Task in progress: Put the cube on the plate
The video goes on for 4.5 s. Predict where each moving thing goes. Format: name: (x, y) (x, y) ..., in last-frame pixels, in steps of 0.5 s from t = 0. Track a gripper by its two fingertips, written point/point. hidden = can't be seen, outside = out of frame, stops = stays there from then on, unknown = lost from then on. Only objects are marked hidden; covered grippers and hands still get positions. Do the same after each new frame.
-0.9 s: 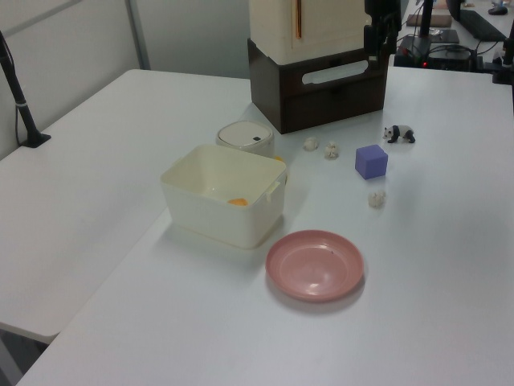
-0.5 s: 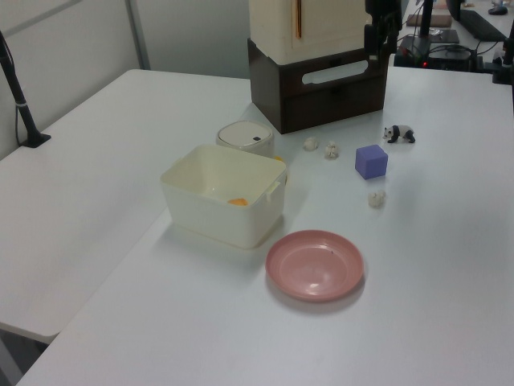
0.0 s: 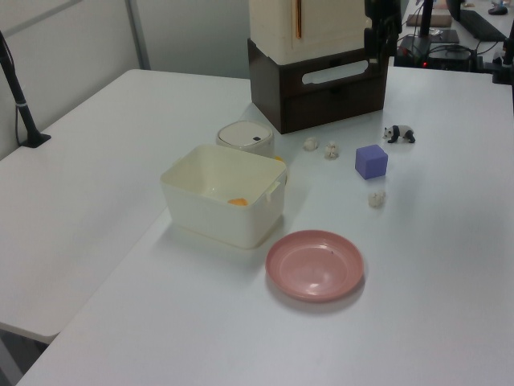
purple cube: (371, 162) (371, 162) (371, 162) (374, 162) (377, 164) (384, 170) (376, 161) (352, 192) (325, 242) (321, 253)
gripper: (392, 57)/(377, 72) (383, 87)/(373, 104) (364, 115)/(367, 133) (367, 149)/(378, 168) (372, 158)/(384, 177) (376, 165)/(385, 182) (371, 153)/(375, 163) (344, 188)/(340, 202) (328, 231)/(313, 252) (344, 164)/(326, 186)

